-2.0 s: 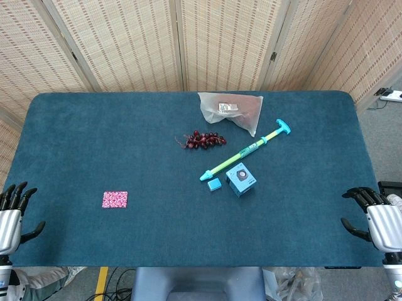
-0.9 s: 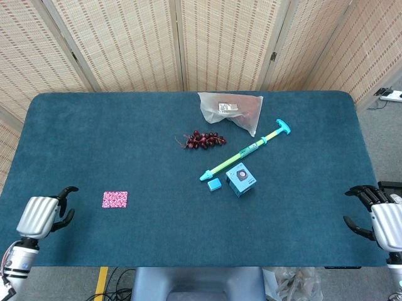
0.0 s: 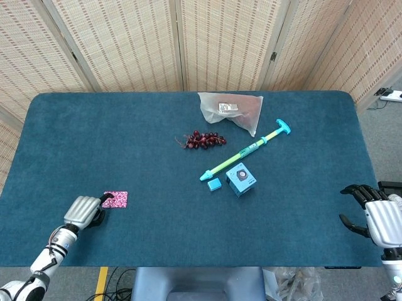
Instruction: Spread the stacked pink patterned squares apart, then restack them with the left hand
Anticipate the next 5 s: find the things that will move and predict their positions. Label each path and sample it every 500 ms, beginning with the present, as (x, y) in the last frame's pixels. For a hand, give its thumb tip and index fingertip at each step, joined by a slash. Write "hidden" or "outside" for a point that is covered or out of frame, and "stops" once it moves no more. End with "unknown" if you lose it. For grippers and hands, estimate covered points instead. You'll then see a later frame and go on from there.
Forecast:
pink patterned square: (115, 199) (115, 199) (115, 203) (116, 204) (116, 205) (116, 210) (114, 218) (114, 224) stops
pink patterned square: (115, 199) (115, 199) (115, 200) (116, 201) (116, 202) (116, 205) (115, 208) stops
left robot hand: (104, 211)/(114, 197) (105, 213)/(114, 199) (106, 221)/(115, 209) (106, 215)/(115, 202) (107, 211)/(116, 198) (108, 215)/(116, 202) (107, 222)/(115, 210) (106, 227)/(115, 214) (105, 223)/(114, 210) (112, 223)/(120, 210) (113, 220)/(121, 206)
right robot hand: (340, 215)/(340, 192) (342, 215)/(342, 192) (343, 215)/(343, 192) (343, 214)/(344, 192) (344, 214)/(345, 192) (344, 215)/(345, 192) (344, 216)/(346, 193) (345, 216)/(346, 193) stops

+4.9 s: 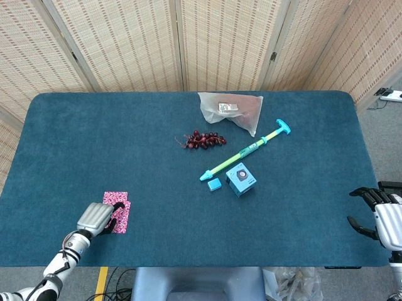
pink patterned square: (117, 209) (117, 209) (117, 209) (119, 212) (120, 214) (120, 214) (128, 216) (140, 218) (148, 219) stops
left robot hand: (116, 219)/(124, 206) (98, 221)/(106, 208) (97, 221)/(105, 208) (105, 223)/(113, 210) (112, 226)/(121, 214) (97, 221)/(104, 208) (105, 226)/(113, 214) (115, 226)/(124, 214) (112, 221)/(119, 203) (105, 215)/(109, 191) (107, 211)/(111, 190)

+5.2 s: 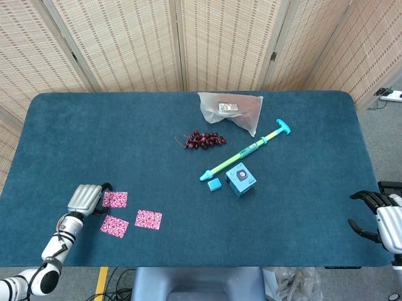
pink patterned square: (115, 199) (115, 199) (115, 199) (115, 199) (113, 200) (113, 208) (115, 225) stops
left robot hand: (108, 208)/(112, 189) (109, 209)/(113, 190) (112, 209)/(115, 190) (112, 209)/(116, 190) (110, 209)/(114, 190) (108, 216)/(114, 197) (108, 233)/(117, 214) (107, 234)/(116, 215) (107, 234)/(116, 213) (109, 234)/(121, 207) (124, 231)/(135, 206)

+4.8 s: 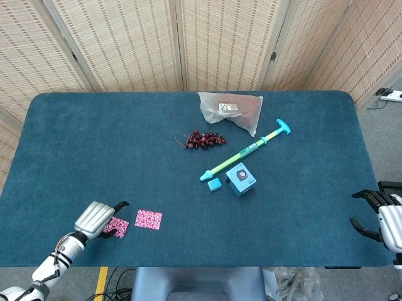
pink patterned square: (148, 219) (148, 219) (148, 219) (148, 219) (148, 219) (148, 221) (144, 223) (124, 228) (118, 228) stops
left robot hand: (116, 230)/(128, 204) (135, 232)/(146, 209) (141, 230)/(150, 209) (146, 229)/(155, 210) (146, 229)/(155, 210) (148, 230)/(155, 211) (143, 230)/(150, 214) (122, 235)/(131, 218) (115, 235)/(124, 218) (114, 235)/(123, 217) (112, 234)/(124, 214)
right robot hand: (351, 218)/(352, 196) (351, 218)/(352, 195) (353, 218)/(354, 196) (357, 220)/(360, 198) (358, 220)/(361, 198) (359, 221)/(361, 198) (359, 221)/(361, 198) (355, 219)/(357, 196) stops

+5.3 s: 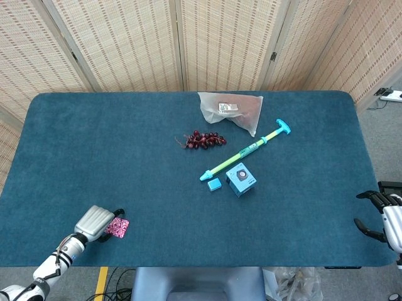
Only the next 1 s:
left robot hand: (111, 234)/(124, 212) (91, 212)/(96, 188) (64, 213)/(62, 188)
right robot hand: (354, 219)/(356, 196) (350, 219)/(351, 195) (349, 217)/(349, 188)

